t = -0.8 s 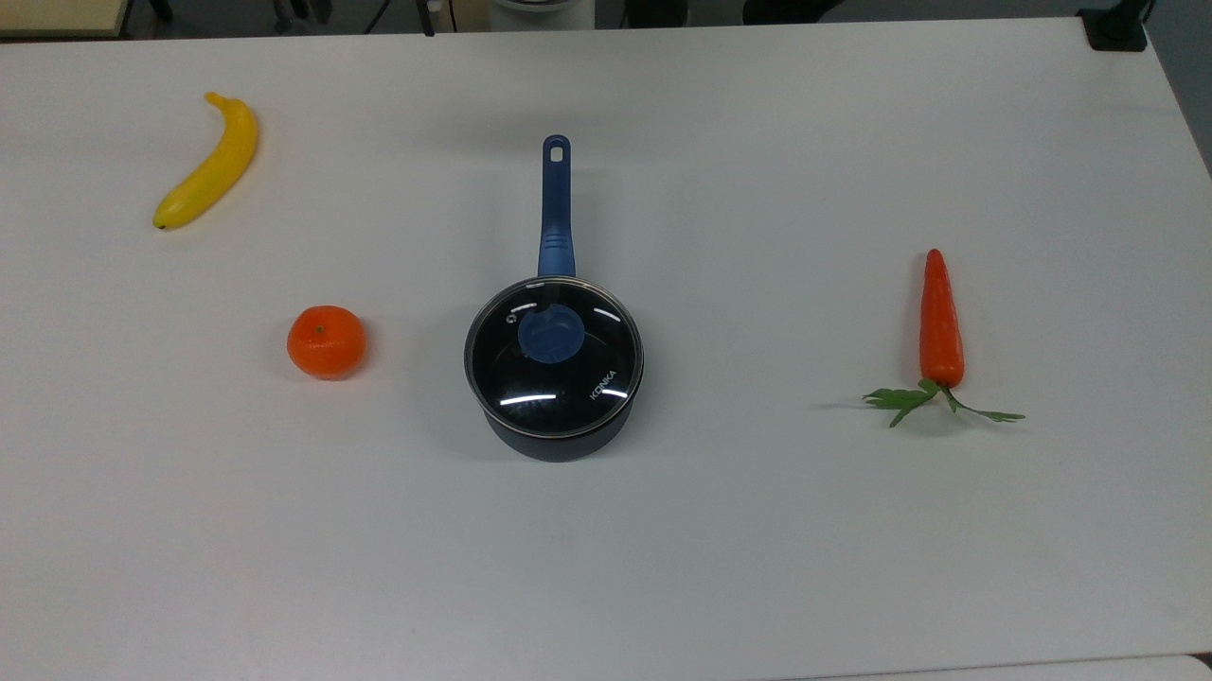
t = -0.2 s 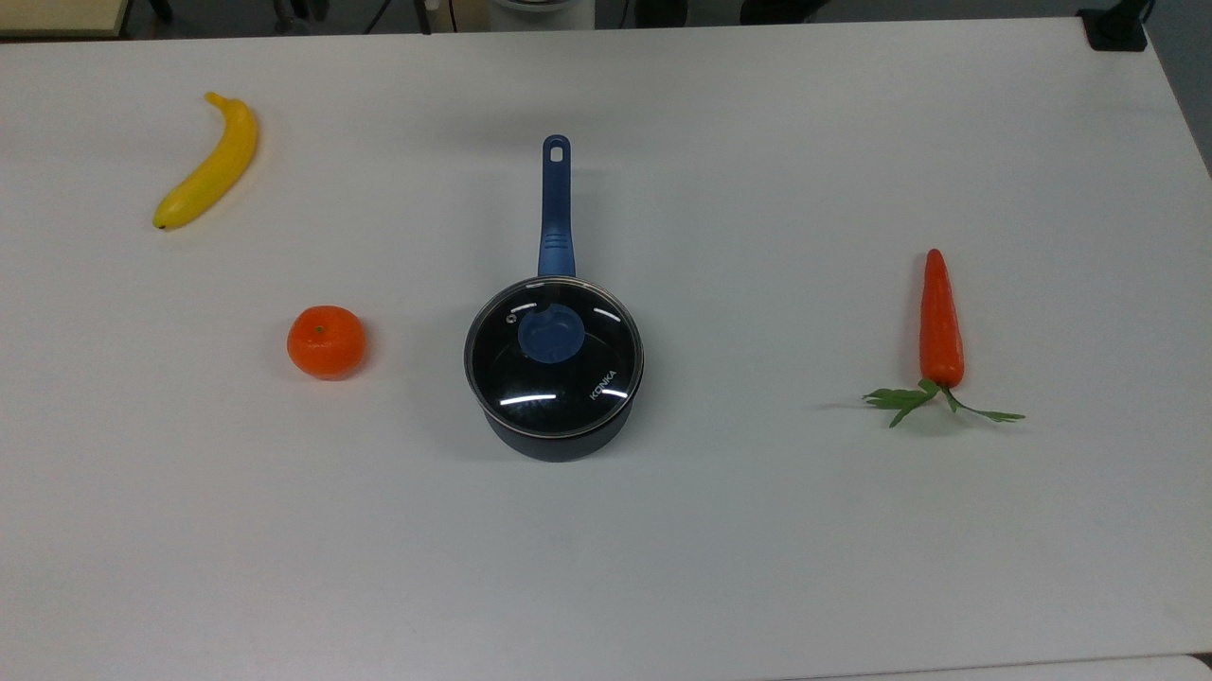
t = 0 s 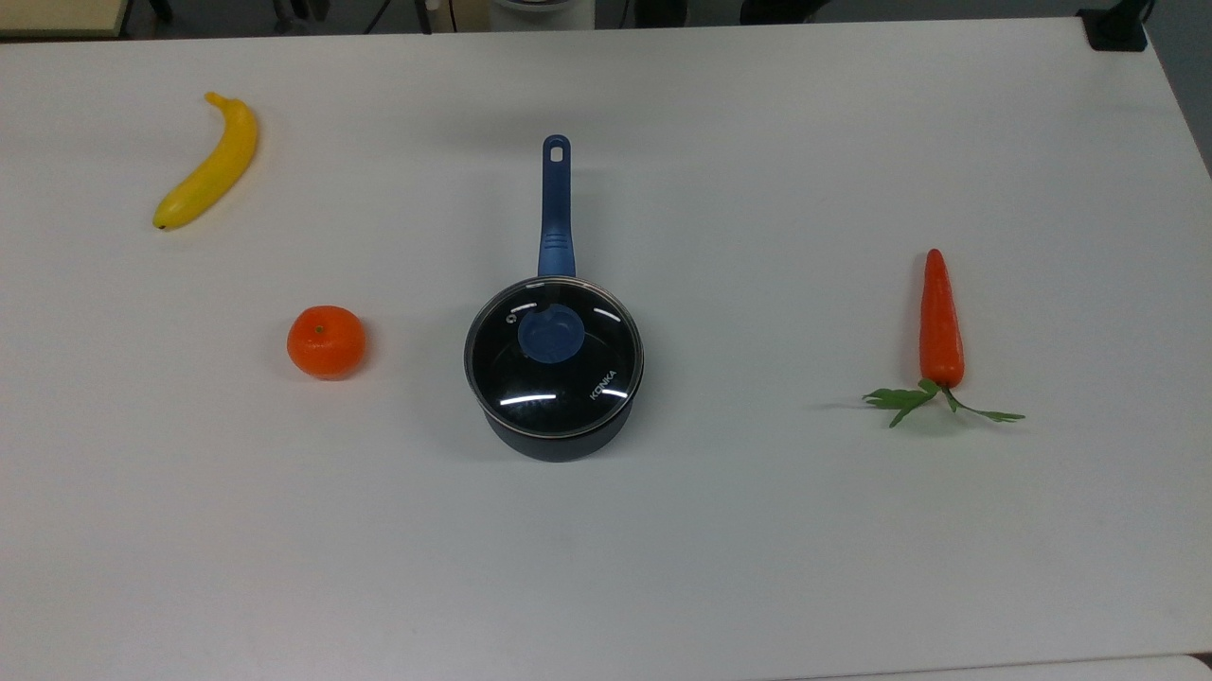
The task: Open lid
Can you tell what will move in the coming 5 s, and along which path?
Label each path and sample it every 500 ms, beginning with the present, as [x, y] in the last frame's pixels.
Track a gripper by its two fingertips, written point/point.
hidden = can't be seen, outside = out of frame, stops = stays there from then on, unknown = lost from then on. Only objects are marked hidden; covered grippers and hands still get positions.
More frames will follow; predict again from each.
gripper: [329, 16]/[426, 28] [340, 22]/[436, 33] [332, 16]/[429, 28] [338, 93]/[429, 116] [429, 191]/[491, 249] [508, 235]/[548, 305] [520, 283]/[556, 355] [516, 305]/[550, 376] [525, 310]/[558, 377] [527, 317]/[556, 374] [530, 323]/[553, 369]

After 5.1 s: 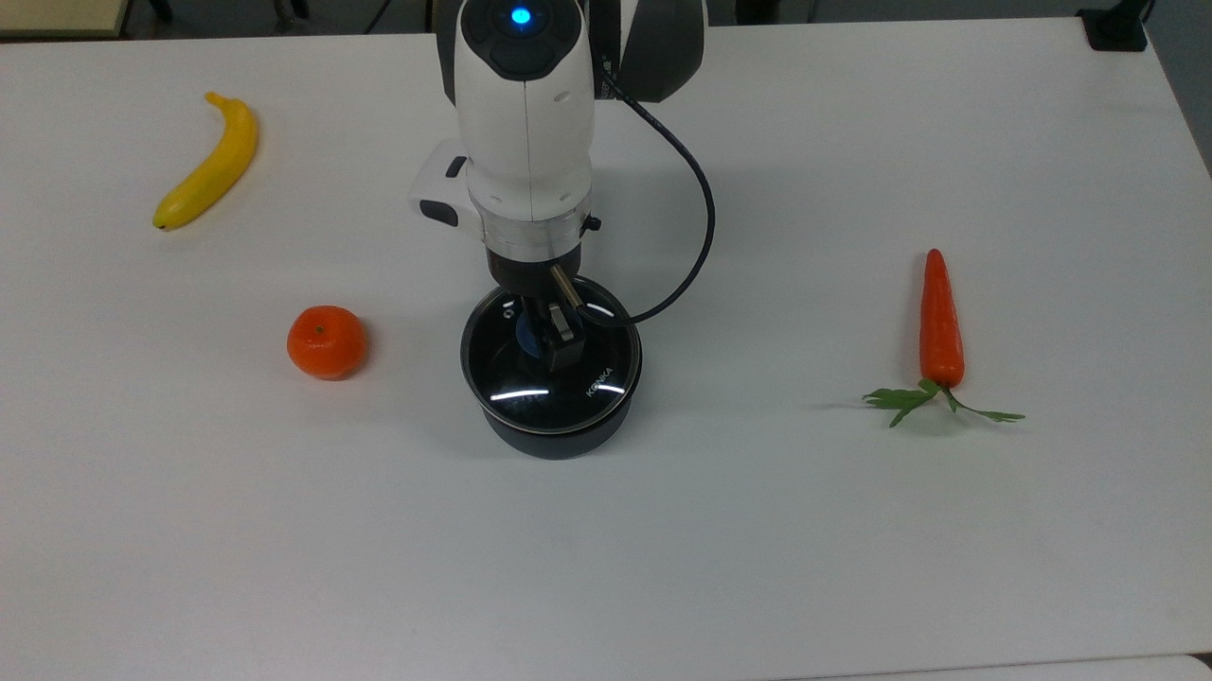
glass lid with blue knob: [549, 352] [506, 292] [414, 207] [361, 186] [360, 209] [356, 223] stops
gripper: [529, 321]/[552, 367] [483, 255]/[508, 300] [385, 171]/[414, 208] [334, 158]/[368, 187] [337, 183]/[370, 209] [335, 199]/[368, 225] [331, 203]/[365, 230] [326, 201]/[367, 233] [333, 183]/[396, 221] [407, 84]/[497, 111] unknown

